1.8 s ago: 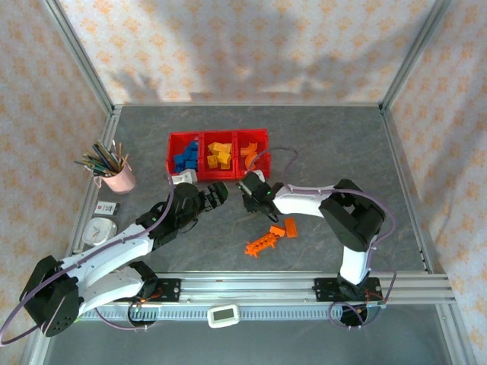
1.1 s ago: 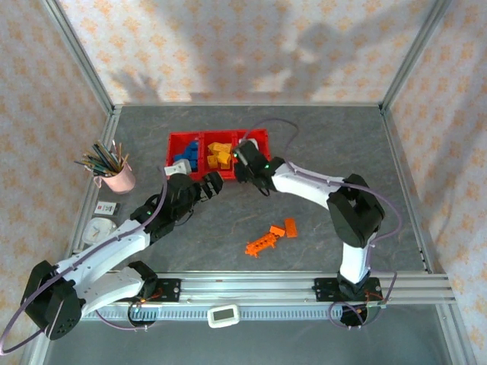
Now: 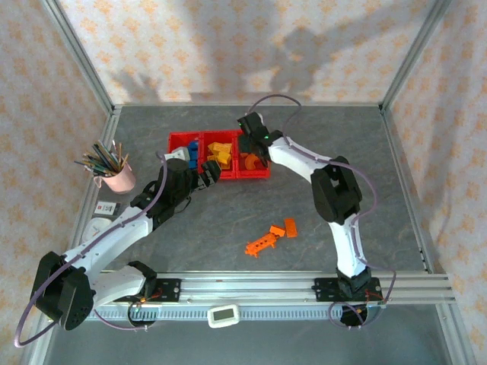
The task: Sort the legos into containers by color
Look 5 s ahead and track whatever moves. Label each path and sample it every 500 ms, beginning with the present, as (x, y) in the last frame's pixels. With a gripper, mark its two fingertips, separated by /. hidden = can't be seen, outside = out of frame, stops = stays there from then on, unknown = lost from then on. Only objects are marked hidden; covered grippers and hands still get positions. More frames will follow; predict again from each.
orange lego brick: (277, 231) (277, 231) (277, 231) hidden hidden hidden hidden hidden (260, 233) (259, 233) (254, 215)
long orange lego chassis: (261, 244) (261, 244) (261, 244) (261, 246) (261, 246) (260, 246) (260, 246) (259, 246) (258, 265) stops
robot's left gripper: (192, 175)/(215, 165) (206, 181)/(229, 175) (217, 198)/(239, 192) (214, 198)/(236, 191) (213, 197)/(235, 190) (211, 196)/(233, 189) (206, 197)/(228, 189) (204, 197)/(226, 189) (201, 197)/(224, 190) (200, 197)/(222, 189) (194, 195)/(216, 187)
robot's right gripper: (244, 143)/(257, 142) (265, 164)/(282, 164) (273, 210)/(293, 209) (269, 224)/(290, 223) (262, 221)/(283, 222) (262, 222)/(282, 225) (259, 225)/(279, 227) (261, 224)/(276, 226) (257, 219)/(267, 220) (252, 221)/(263, 222) (252, 216)/(259, 216)

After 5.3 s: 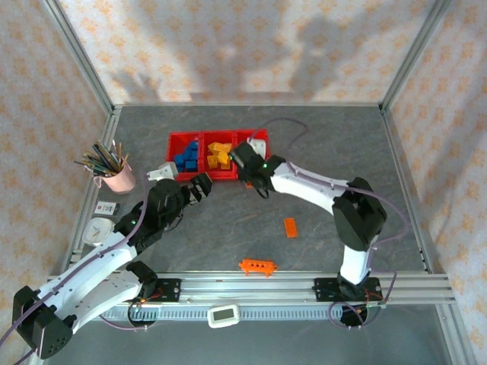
orange lego brick: (249, 182) (256, 161) (258, 160) stops
flat orange lego plate: (291, 227) (291, 227) (291, 227) (291, 227) (291, 227) hidden hidden hidden (249, 160) stops
robot's left gripper: (182, 187)/(205, 177) (185, 181)/(209, 171) (195, 180)/(218, 173) (216, 196)/(238, 192) (217, 198)/(239, 192) (216, 197)/(239, 192) (204, 191)/(226, 183) (191, 183)/(213, 174) (188, 186)/(211, 177) (179, 201)/(201, 191) (177, 208)/(199, 197)
robot's right gripper: (247, 169)/(254, 170) (248, 140)/(260, 140) (264, 157)/(281, 158) (287, 203)/(306, 206) (279, 220)/(298, 222) (288, 225)/(296, 225) (269, 195)/(276, 195) (251, 147)/(261, 147) (253, 159)/(271, 157) (241, 226)/(260, 215) (238, 267)/(254, 249)

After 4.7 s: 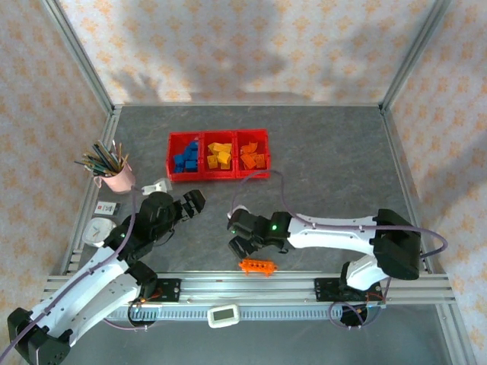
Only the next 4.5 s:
long orange lego chassis: (258, 267) (259, 267) (265, 265) (265, 265) (259, 231) (252, 196) (248, 155) (251, 151) stops
robot's left gripper: (177, 205)/(199, 195) (177, 208)/(199, 197) (177, 208)/(199, 197) (177, 208)/(199, 198) (177, 210)/(199, 199) (179, 202)/(201, 192) (179, 191)/(202, 180) (150, 180)/(175, 166) (123, 194)/(149, 181) (132, 176)/(158, 168)
robot's right gripper: (237, 245)/(255, 230) (239, 269)/(256, 251) (252, 247)/(270, 236) (255, 260)/(273, 249) (260, 259)/(267, 255) (250, 208)/(257, 206) (246, 143)/(254, 143) (281, 136)/(309, 141) (348, 177)/(372, 191) (331, 166)/(356, 173)

